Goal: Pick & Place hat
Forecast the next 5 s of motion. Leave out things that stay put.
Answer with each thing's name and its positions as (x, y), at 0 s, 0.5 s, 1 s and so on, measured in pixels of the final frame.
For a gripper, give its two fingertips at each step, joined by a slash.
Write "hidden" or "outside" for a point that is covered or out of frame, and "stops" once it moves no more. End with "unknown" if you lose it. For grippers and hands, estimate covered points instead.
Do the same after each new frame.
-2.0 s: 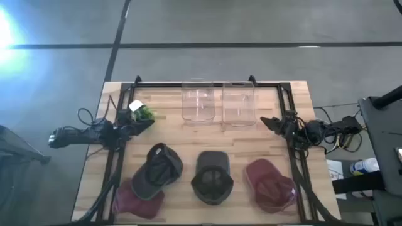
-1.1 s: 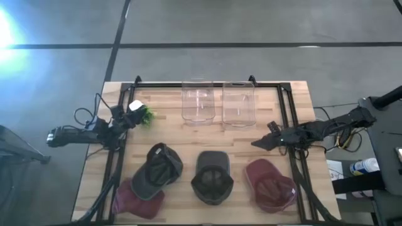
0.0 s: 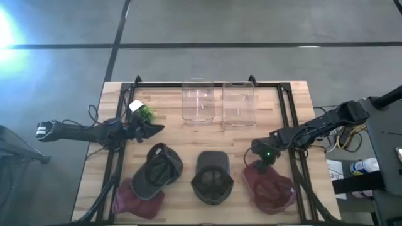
maroon baseball cap: (270, 187) (261, 188) (241, 127) (234, 115) (222, 121) (210, 129) (211, 134) (213, 140) (214, 139) (207, 139) (207, 141)
dark gray baseball cap: (212, 178) (212, 178) (192, 145) (187, 138) stops
robot's left gripper: (166, 129)/(166, 130) (168, 133)/(168, 134) (182, 147)/(182, 147) (202, 147)/(202, 147) (212, 132)/(212, 132) (205, 130)/(205, 130) (203, 138)/(203, 138) (203, 143)/(203, 143) (203, 143)/(208, 149) (210, 143)/(215, 150) (208, 147)/(213, 154)
robot's right gripper: (259, 175)/(263, 171) (253, 171)/(253, 171) (249, 111)/(249, 110) (249, 104)/(249, 104) (233, 119)/(233, 119) (217, 129)/(217, 129) (218, 136)/(219, 136) (220, 139)/(221, 139) (220, 136)/(220, 136) (214, 136)/(214, 136) (216, 139)/(216, 139)

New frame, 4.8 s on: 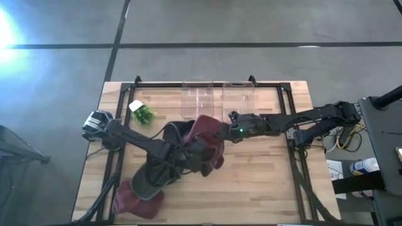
maroon baseball cap: (206, 141) (209, 142) (210, 141) (218, 156) (224, 171) (227, 182) (229, 188) (224, 187) (215, 184) (218, 181) (219, 180)
robot's left gripper: (209, 144)/(214, 152) (205, 150)/(210, 157) (200, 167)/(205, 175) (186, 167)/(192, 176) (196, 170)/(201, 179) (209, 164)/(214, 174) (209, 169)/(215, 176) (213, 168)/(216, 172) (207, 169)/(207, 169) (211, 166)/(211, 166) (211, 165)/(211, 165)
robot's right gripper: (214, 139)/(214, 139) (218, 139)/(218, 139) (219, 135)/(219, 135) (223, 141)/(223, 141) (226, 162)/(226, 162) (236, 175)/(236, 175) (234, 176)/(234, 176) (231, 175)/(232, 175) (239, 171)/(243, 168) (247, 188)/(247, 182) (239, 198)/(238, 190)

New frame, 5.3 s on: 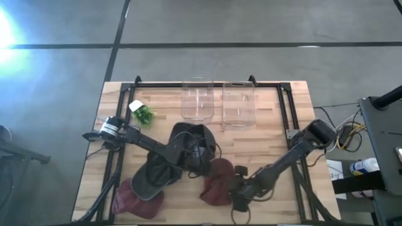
maroon baseball cap: (219, 183) (220, 183) (220, 188) (221, 190) (222, 192) (221, 192) (221, 191) (225, 190) (227, 190) (233, 193) (237, 199)
robot's left gripper: (210, 171)/(210, 171) (211, 171)/(211, 171) (210, 174)/(210, 174) (210, 174)/(210, 174) (211, 178)/(211, 178) (211, 176)/(212, 177) (211, 177)/(211, 177) (214, 176)/(214, 176) (214, 176)/(214, 177) (213, 180)/(217, 183) (218, 173)/(223, 177)
robot's right gripper: (230, 193)/(230, 186) (234, 196)/(235, 189) (234, 195)/(234, 188) (251, 187)/(252, 179) (239, 186)/(242, 181) (240, 183)/(243, 179) (237, 186)/(240, 181) (235, 184)/(238, 180) (236, 183)/(237, 182) (241, 183)/(241, 183) (243, 187)/(243, 187)

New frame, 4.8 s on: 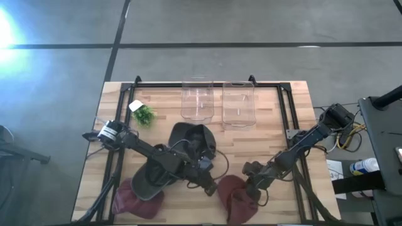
maroon baseball cap: (237, 198) (237, 200) (237, 200) (238, 199) (237, 198) (233, 197) (230, 195) (231, 193) (235, 192) (237, 190) (235, 181)
robot's left gripper: (212, 177)/(216, 181) (223, 171)/(226, 177) (223, 178)/(226, 183) (224, 177)/(226, 183) (225, 179)/(227, 184) (224, 184)/(225, 184) (216, 184)/(216, 184) (222, 182)/(222, 182) (225, 186)/(225, 186) (225, 184)/(225, 184) (222, 177)/(222, 177)
robot's right gripper: (244, 187)/(244, 187) (241, 186)/(241, 186) (237, 184)/(237, 184) (242, 183)/(242, 183) (239, 184)/(239, 183) (238, 184)/(237, 181) (242, 180)/(242, 173) (244, 203)/(243, 197) (239, 198)/(239, 193) (241, 200)/(241, 193) (245, 203)/(244, 196)

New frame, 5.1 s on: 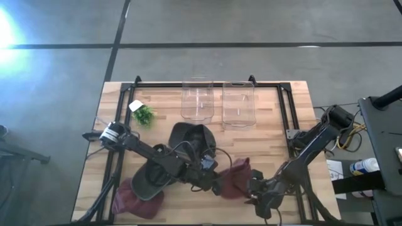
maroon baseball cap: (235, 180) (238, 169) (237, 144) (234, 117) (233, 107) (233, 107) (235, 109) (238, 113) (238, 117) stops
robot's left gripper: (222, 176)/(222, 176) (226, 169)/(226, 169) (224, 146)/(224, 147) (220, 123)/(220, 123) (221, 111)/(221, 111) (222, 115)/(223, 115) (223, 115)/(223, 115) (228, 119)/(229, 118) (228, 124)/(231, 122) (234, 140)/(239, 141) (226, 141)/(230, 146)
robot's right gripper: (245, 202)/(245, 196) (253, 177)/(254, 170) (262, 168)/(263, 162) (265, 162)/(266, 156) (266, 158)/(267, 153) (266, 157)/(268, 152) (266, 150)/(269, 147) (266, 147)/(268, 144) (263, 145)/(266, 142) (262, 149)/(266, 144) (256, 157)/(260, 152)

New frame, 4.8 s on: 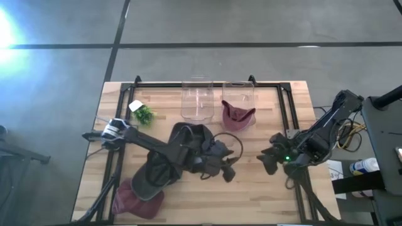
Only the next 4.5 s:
robot's left gripper: (233, 150)/(237, 155) (222, 127)/(226, 133) (218, 132)/(221, 138) (218, 129)/(220, 135) (218, 126)/(221, 132) (217, 125)/(221, 130) (217, 125)/(221, 130) (218, 128)/(221, 133) (219, 138)/(222, 143) (219, 138)/(222, 143)

